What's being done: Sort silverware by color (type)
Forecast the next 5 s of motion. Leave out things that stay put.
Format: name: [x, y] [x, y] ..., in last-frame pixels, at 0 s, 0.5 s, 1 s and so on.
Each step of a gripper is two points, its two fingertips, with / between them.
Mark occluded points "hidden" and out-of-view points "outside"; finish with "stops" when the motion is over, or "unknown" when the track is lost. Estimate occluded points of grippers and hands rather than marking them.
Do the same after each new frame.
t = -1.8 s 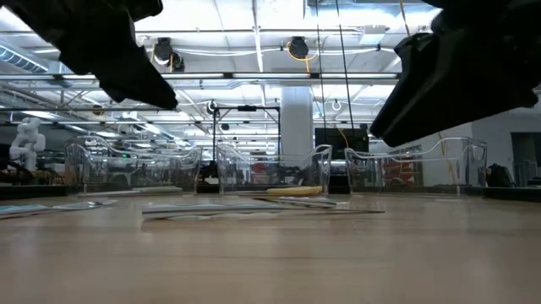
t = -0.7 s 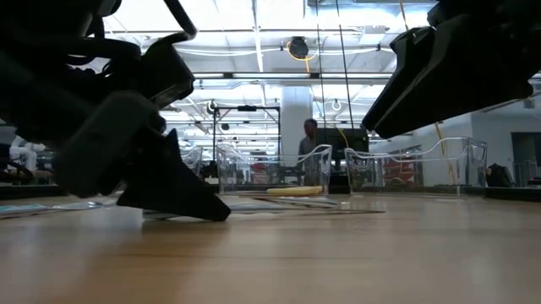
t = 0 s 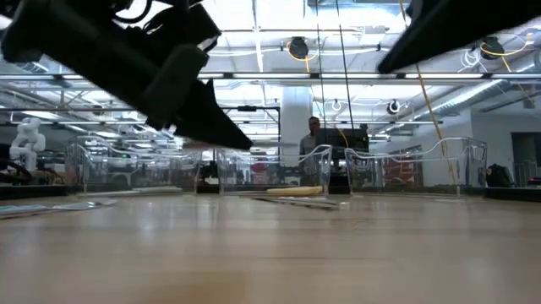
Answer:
grey-handled knife: [240, 144] [225, 5] hidden hidden hidden hidden [304, 4] [315, 31] [320, 42] [321, 44] [321, 47]
robot's left gripper: [248, 144]/[250, 144] [295, 5]/[298, 2] outside outside outside outside [296, 6]/[298, 4] [302, 36]/[304, 34] [305, 47]/[307, 45] stops
robot's right gripper: [391, 79]/[378, 84] [394, 22]/[388, 25] outside outside outside outside outside [320, 7]/outside [326, 47]/[328, 31] [324, 48]/[327, 33] [318, 65]/[318, 50]

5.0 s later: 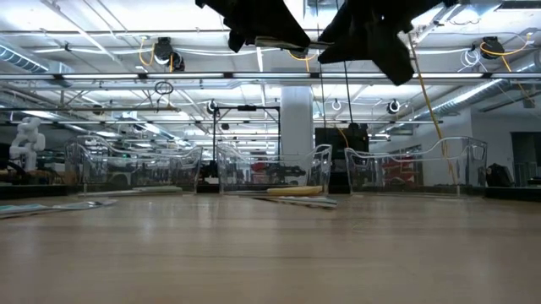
grey-handled knife: [321, 47] [320, 57] [326, 66] [338, 76] [349, 60] [363, 53] [386, 84] [404, 107] [415, 123] [419, 135] [420, 146]
robot's left gripper: [304, 49]/[306, 47] [299, 57]/[301, 54] [294, 54]/[303, 47] [290, 37]/[302, 30] [265, 46]/[273, 43] [243, 93]/[252, 93] [257, 84]/[265, 79] [257, 82]/[266, 76] [256, 82]/[265, 76] stops
robot's right gripper: [318, 65]/[318, 50] [315, 73]/[315, 71] [315, 79]/[315, 78] [324, 88]/[324, 87] [334, 64]/[335, 63] [346, 62]/[346, 62] [368, 95]/[369, 94] [389, 114]/[390, 113] [396, 133]/[397, 132] [404, 143]/[405, 142] [408, 160]/[409, 159]

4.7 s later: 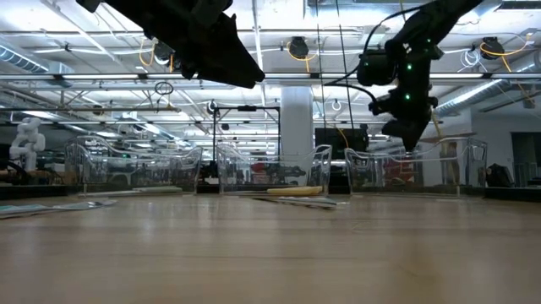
grey-handled knife: [419, 140] [421, 150] [423, 161] [424, 175] [423, 193] stops
pale blue-handled knife: [296, 202] [296, 202] [296, 202] [296, 202] [296, 202] [296, 202] [296, 202] [296, 202] [287, 201] [279, 200] [281, 173]
robot's left gripper: [254, 85]/[263, 79] [255, 85]/[263, 79] [255, 85]/[263, 79] [255, 85]/[263, 79] [255, 85]/[263, 79] [255, 85]/[263, 79] [248, 93]/[257, 86] [245, 87]/[252, 79] stops
robot's right gripper: [406, 150]/[407, 149] [408, 163]/[408, 162] [409, 171]/[410, 169] [410, 173]/[412, 170] [400, 152]/[405, 146] [367, 91]/[371, 94] [345, 94]/[348, 96] [298, 168]/[307, 164] [305, 211]/[315, 207] [320, 220]/[323, 218] [335, 150]/[337, 149]

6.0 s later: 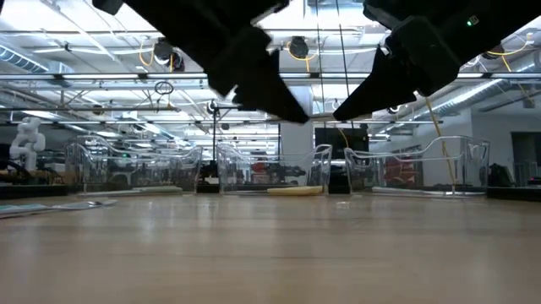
pale blue-handled knife: [286, 119] [284, 128] [283, 134] [283, 133] [294, 107] [315, 61] [322, 35] [332, 22] [348, 15] [365, 30] [384, 82]
robot's left gripper: [297, 110]/[306, 119] [303, 133]/[313, 154] [300, 136]/[304, 154] [302, 144]/[302, 147] [317, 100]/[319, 102] [345, 52]/[349, 52] outside outside [320, 1]/outside [282, 35]/[301, 33] [284, 44]/[302, 42]
robot's right gripper: [334, 123]/[335, 122] [340, 132]/[341, 132] [343, 135]/[344, 135] [342, 132]/[343, 133] [393, 78]/[392, 85] [386, 16]/[387, 27] outside outside outside outside [364, 51]/[366, 51]

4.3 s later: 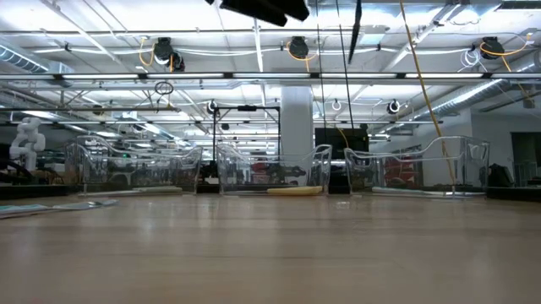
pale blue-handled knife: [358, 10] [375, 61] [402, 117] [420, 149] [428, 173] [416, 193] stops
pale blue-handled knife: [49, 209] [49, 209] [49, 209] [49, 209] [49, 209] [49, 209] [49, 209] [49, 209] [49, 209] [48, 209] [70, 204]
robot's left gripper: [287, 22]/[307, 16] [286, 42]/[305, 39] [283, 45]/[302, 43] [282, 47]/[300, 44] [282, 47]/[300, 45] [270, 58]/[286, 59] [196, 98]/[214, 100] [64, 129]/[88, 138] outside/[25, 161] outside outside
robot's right gripper: outside [366, 20]/[368, 19] [374, 89]/[376, 89] [387, 133]/[389, 133] [388, 156]/[390, 154] [379, 140]/[381, 139] [376, 91]/[376, 94] [404, 111]/[399, 114] [418, 133]/[407, 135] [444, 104]/[428, 110] [473, 79]/[453, 87]

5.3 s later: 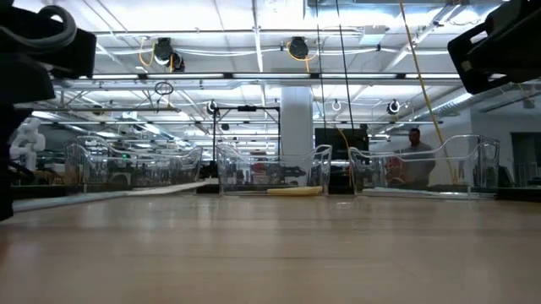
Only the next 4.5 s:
pale blue-handled knife: [107, 195] [178, 149] [261, 132] [304, 136] [318, 143] [321, 145] [351, 97] [384, 51] [403, 48] [407, 65]
robot's left gripper: outside [95, 152]/[97, 154] [204, 142]/[204, 145] [241, 142]/[242, 145] [253, 147]/[254, 149] [263, 145]/[266, 148] [275, 72]/[291, 78] [261, 10]/[276, 15] [264, 10]/[280, 14] [265, 11]/[281, 15]
robot's right gripper: [493, 64]/[470, 74] [443, 70]/[431, 76] [371, 41]/[364, 49] [324, 127]/[320, 118] [312, 173]/[310, 162] [310, 172]/[309, 170] [341, 149]/[339, 148] [363, 62]/[362, 61] [379, 61]/[380, 61] [393, 85]/[394, 84]

